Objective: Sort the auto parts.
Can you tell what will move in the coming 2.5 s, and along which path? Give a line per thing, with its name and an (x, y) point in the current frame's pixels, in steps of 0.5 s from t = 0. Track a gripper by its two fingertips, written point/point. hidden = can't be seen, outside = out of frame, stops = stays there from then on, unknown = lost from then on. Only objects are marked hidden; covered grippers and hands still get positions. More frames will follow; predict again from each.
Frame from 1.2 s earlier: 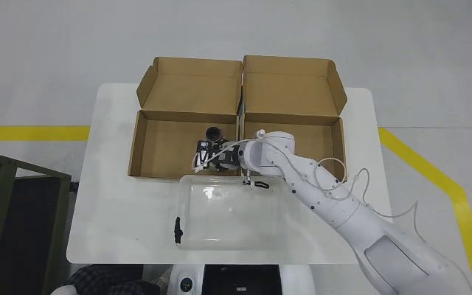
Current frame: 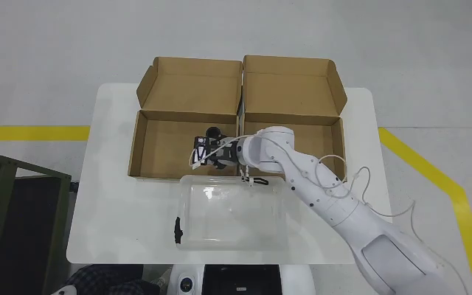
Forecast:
robot's right gripper: (204, 162)/(206, 142) (203, 156)/(208, 133) (241, 170)/(255, 137) (283, 180)/(314, 139) (315, 181)/(355, 143) (325, 184)/(366, 149)

